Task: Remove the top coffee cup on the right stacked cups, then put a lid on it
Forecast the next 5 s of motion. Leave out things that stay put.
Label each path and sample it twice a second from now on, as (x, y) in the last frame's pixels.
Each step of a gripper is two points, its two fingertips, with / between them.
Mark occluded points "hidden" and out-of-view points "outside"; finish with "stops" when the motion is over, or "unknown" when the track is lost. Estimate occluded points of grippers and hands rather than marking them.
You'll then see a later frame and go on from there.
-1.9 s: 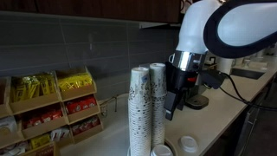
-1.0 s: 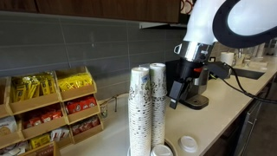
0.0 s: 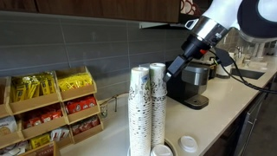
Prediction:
patterned paper coffee cup: (158, 80) (158, 80) (157, 79) (157, 79) (157, 79) (157, 79) (157, 80) (158, 79) (159, 75) (161, 57) (174, 42)
gripper: (173, 76)/(165, 81) (169, 75)/(161, 79) (165, 74)/(156, 78) (161, 74)/(155, 76) (161, 72)/(155, 74) (162, 69)/(157, 71) (164, 68)/(157, 70) (162, 68)/(157, 69) (163, 65)/(158, 66) (167, 50)/(162, 50) (180, 26)/(175, 26)

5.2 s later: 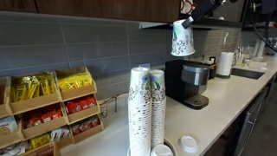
patterned paper coffee cup: (183, 39) (193, 57) (196, 73) (200, 89) (198, 107) (195, 118) (193, 123) (189, 126) (177, 124) (172, 116) (173, 116)
gripper: (187, 25)/(183, 27) (194, 48)/(191, 53) (193, 58)/(190, 65) (195, 75)/(193, 83) (192, 98)/(194, 107) (188, 109)/(191, 118) (184, 116)/(188, 126) (182, 119)/(186, 129) (181, 117)/(187, 133) (185, 115)/(190, 130) (185, 113)/(188, 127)

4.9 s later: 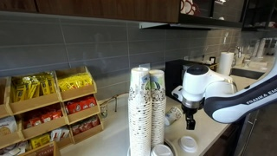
patterned paper coffee cup: (173, 116) (173, 116) (173, 116) (172, 116) (172, 115) (171, 115) (172, 114) (175, 110) (176, 110) (182, 110) (186, 104)
gripper: (184, 114)/(188, 128) (186, 113)/(186, 124) (184, 112)/(183, 121) (181, 110)/(180, 118) (180, 110)/(178, 117) (177, 112)/(175, 118) (177, 115)/(176, 117) (177, 113)/(177, 113) (180, 111)/(180, 112) (187, 114)/(187, 115) (192, 108)/(192, 109)

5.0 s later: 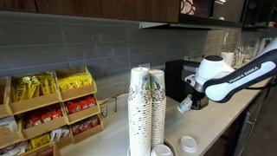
patterned paper coffee cup: (186, 104) (192, 110) (197, 114) (198, 115) (198, 115) (198, 115) (198, 115) (198, 115) (198, 115) (198, 115) hidden
gripper: (192, 108)/(192, 109) (199, 113)/(199, 114) (198, 117)/(199, 118) (195, 111)/(199, 119) (199, 107)/(200, 118) (202, 106)/(200, 116) (201, 108)/(198, 118) (200, 116)/(196, 124) (197, 126)/(192, 136) (196, 127)/(191, 137) (193, 131)/(189, 141)

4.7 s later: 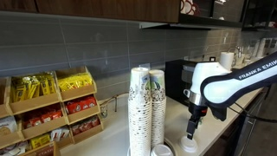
gripper: (195, 128)/(190, 138) (192, 134)/(188, 145) (190, 136)/(186, 148) (189, 137)/(185, 148) (190, 135)/(187, 147) (190, 136)/(187, 148) (191, 138)/(187, 149) (190, 138)/(186, 149) (190, 139)/(186, 149) (190, 138)/(186, 148) (190, 134)/(187, 144)

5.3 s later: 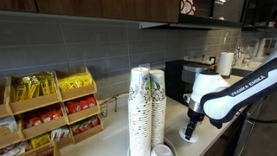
white plastic lid: (189, 135) (191, 129) (192, 124) (193, 117) (194, 111) (196, 107) (197, 106) stops
gripper: (191, 130)/(187, 139) (193, 124)/(190, 133) (195, 120)/(192, 129) (195, 113)/(192, 121) (196, 107)/(193, 114) (198, 103)/(194, 110) (200, 103)/(196, 109) stops

